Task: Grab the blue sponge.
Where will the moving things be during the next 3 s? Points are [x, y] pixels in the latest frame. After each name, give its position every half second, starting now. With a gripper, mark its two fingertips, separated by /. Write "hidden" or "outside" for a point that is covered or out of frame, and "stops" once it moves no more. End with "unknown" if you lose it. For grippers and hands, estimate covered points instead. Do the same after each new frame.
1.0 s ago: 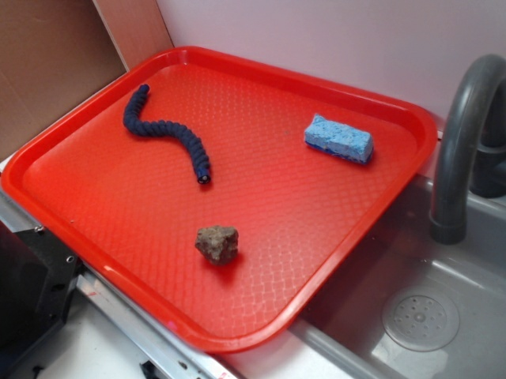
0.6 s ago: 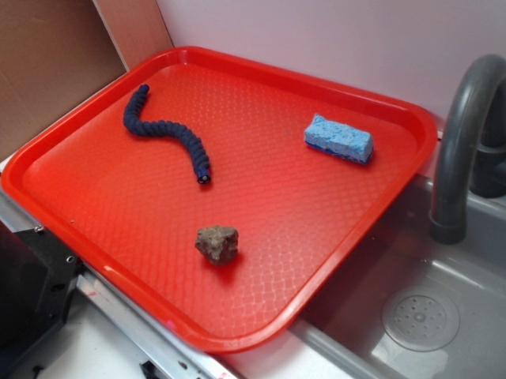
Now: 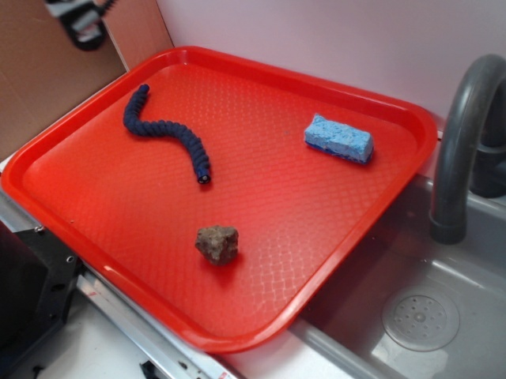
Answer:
blue sponge: [338, 140] [338, 140] [338, 140] [358, 141] [357, 140] [330, 118] [302, 96]
robot's right gripper: [72, 3]/[95, 42] [201, 22]/[212, 76] [298, 70]/[297, 126] [356, 119]/[341, 170] [349, 126]/[334, 166] [349, 140]/[345, 163] [270, 105]/[275, 121]

